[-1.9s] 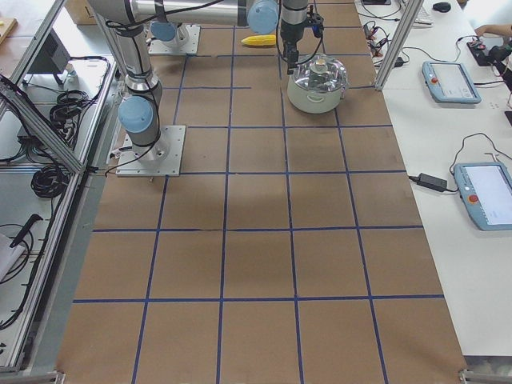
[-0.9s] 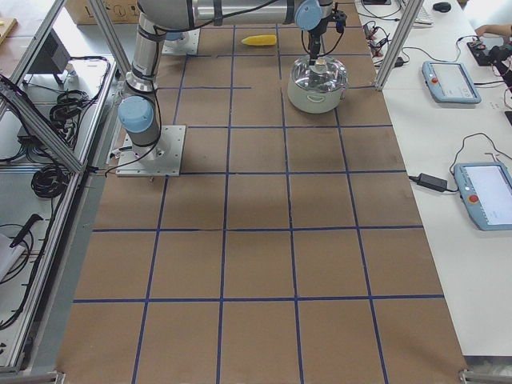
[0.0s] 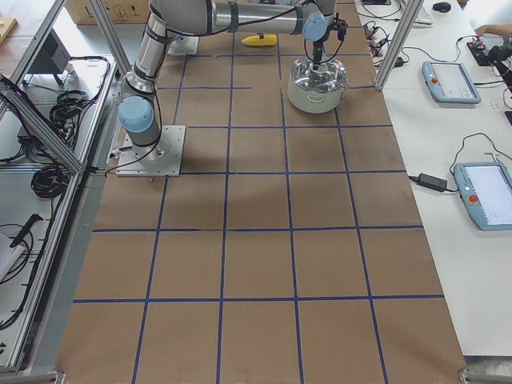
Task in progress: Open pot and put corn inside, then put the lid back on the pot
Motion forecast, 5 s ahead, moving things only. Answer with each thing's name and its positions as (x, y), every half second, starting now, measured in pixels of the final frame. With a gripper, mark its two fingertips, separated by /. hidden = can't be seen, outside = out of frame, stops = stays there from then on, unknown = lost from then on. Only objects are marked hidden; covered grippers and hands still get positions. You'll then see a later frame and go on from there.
glass pot lid: (319, 74) (319, 74) (321, 69) (324, 67) (332, 85) (333, 101) (329, 113) (328, 114) (328, 114) (328, 114) (328, 107)
yellow corn cob: (259, 40) (259, 40) (262, 36) (265, 30) (275, 13) (286, 11) (295, 24) hidden hidden (318, 85) (318, 85)
robot's left gripper: (262, 26)/(262, 37) (262, 31)/(262, 41) (262, 36)/(262, 43) (267, 28)/(268, 32) (280, 6)/(281, 9) (292, 9)/(293, 12) (306, 30)/(307, 34) (312, 57)/(313, 61) (319, 64)/(320, 68) (321, 59)/(322, 69) (322, 54)/(320, 68)
robot's right gripper: (315, 55)/(315, 69) (317, 63)/(317, 73) (319, 61)/(320, 68) (322, 53)/(323, 61) (329, 70)/(332, 78) (331, 92)/(334, 101) (327, 102)/(329, 111) stops

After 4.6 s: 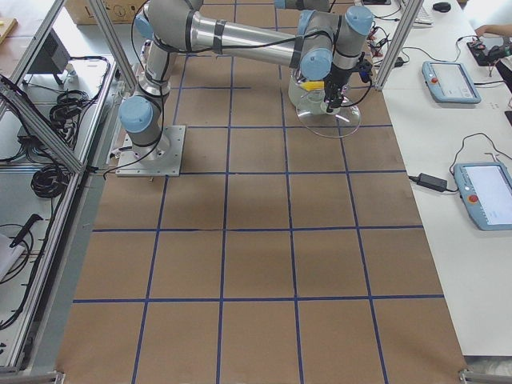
glass pot lid: (328, 114) (328, 105) (328, 97) (328, 89) (326, 81) (324, 72) stops
robot's left gripper: (321, 58)/(322, 70) (322, 53)/(320, 66) (313, 36)/(310, 49) (286, 13)/(286, 24) (277, 6)/(277, 17) (267, 0)/(267, 11) outside/(267, 4) stops
robot's right gripper: (327, 102)/(329, 111) (328, 99)/(330, 109) (327, 92)/(329, 102) (325, 76)/(327, 84) (326, 61)/(326, 69) (322, 60)/(322, 67) stops

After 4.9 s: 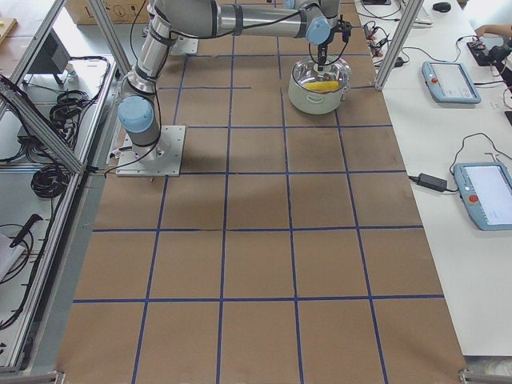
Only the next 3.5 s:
robot's right gripper: (320, 62)/(320, 69) (320, 60)/(320, 69) (324, 58)/(324, 68) (330, 41)/(331, 53) (321, 44)/(325, 60) (304, 56)/(309, 71) (294, 61)/(297, 77) (291, 62)/(294, 78)

